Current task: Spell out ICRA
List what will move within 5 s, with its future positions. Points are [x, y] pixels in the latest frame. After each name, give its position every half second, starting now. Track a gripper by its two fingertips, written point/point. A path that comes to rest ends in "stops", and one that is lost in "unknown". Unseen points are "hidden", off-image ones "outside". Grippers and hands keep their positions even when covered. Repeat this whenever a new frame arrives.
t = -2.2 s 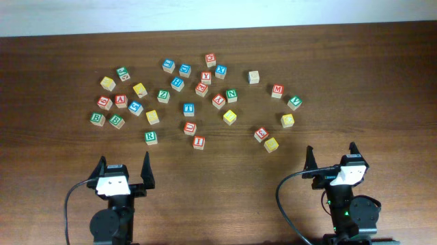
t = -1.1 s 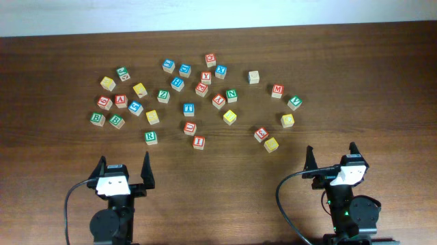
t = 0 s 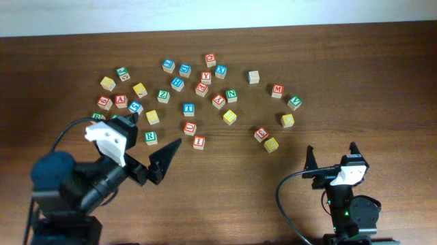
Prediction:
robot's left gripper: [138, 115]/[174, 138] [148, 110]/[178, 127] [138, 109]/[171, 122] [129, 113]/[164, 117] [126, 115]/[161, 117] [149, 125]/[183, 125] [121, 141]/[157, 128] [136, 145]/[162, 136] [145, 140]/[165, 136] [145, 140]/[162, 137] [143, 138]/[158, 135]

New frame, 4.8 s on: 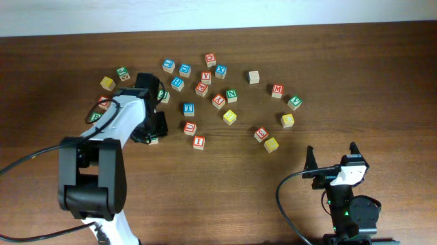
green R letter block: [153, 137] [153, 137] [153, 137] [152, 133] [175, 126] hidden hidden [206, 170] stops
robot's left gripper: [145, 138]/[160, 135] [146, 138]/[157, 136] [147, 140]/[156, 139] [149, 136]/[155, 134] [169, 125]/[176, 124] [196, 170]/[203, 169] [201, 171]/[210, 171] [196, 171]/[215, 171] [200, 171]/[210, 171] [198, 171]/[212, 171] [193, 150]/[224, 149]

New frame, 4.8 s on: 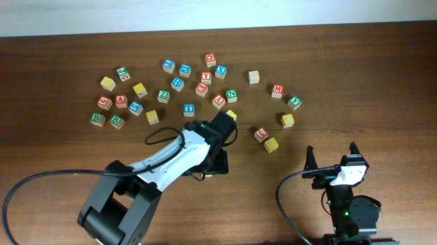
robot's left gripper: [191, 171]/[218, 170] [144, 115]/[180, 102] [101, 112]/[132, 90] [129, 110]/[161, 96] [140, 120]/[162, 113] [146, 118]/[162, 114] [148, 118]/[159, 114] [150, 115]/[158, 113] [143, 114]/[162, 109] [144, 117]/[162, 114] [147, 119]/[165, 116]

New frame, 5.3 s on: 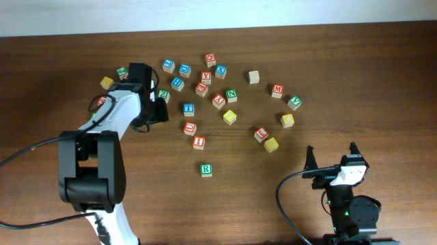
yellow letter block: hidden [156, 117] [156, 117] [159, 117] [188, 135] [230, 171] hidden hidden hidden hidden [221, 171]
robot's left gripper: [148, 120]/[165, 117] [149, 118]/[164, 116] [151, 116]/[158, 115] [153, 119]/[159, 118] [190, 134]/[196, 133] [223, 168]/[229, 168] [217, 170]/[223, 170] [215, 170]/[226, 169] [216, 170]/[224, 170] [215, 170]/[226, 169] [212, 160]/[224, 159]

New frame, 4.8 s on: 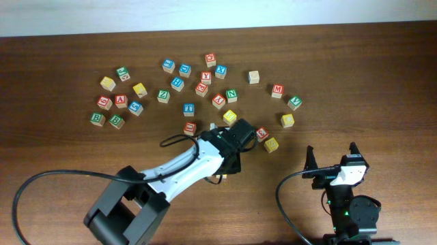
robot's left gripper: [216, 166]/[227, 165] [212, 144]/[224, 143] [205, 156]/[205, 156] [207, 161]/[207, 161] [194, 171]/[195, 171] [195, 171]/[196, 171] [196, 170]/[196, 170] [227, 164]/[227, 164] [230, 168]/[230, 168] stops

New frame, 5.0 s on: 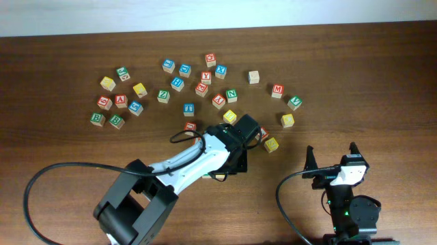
green R letter block: [207, 171] [207, 171] [207, 171] [207, 171] [200, 167] [196, 166] hidden [196, 166] stops
yellow letter block: [221, 171] [221, 171] [221, 171] [221, 171] [221, 171] [221, 171] hidden hidden hidden hidden [151, 117]
robot's left gripper: [231, 168]/[231, 168] [212, 151]/[221, 150] [171, 145]/[191, 140] [189, 167]/[204, 166] [187, 169]/[200, 167] [186, 160]/[199, 157] [214, 171]/[227, 172] [219, 171]/[226, 171] [138, 121]/[146, 118] [142, 123]/[159, 117] [181, 137]/[199, 134]

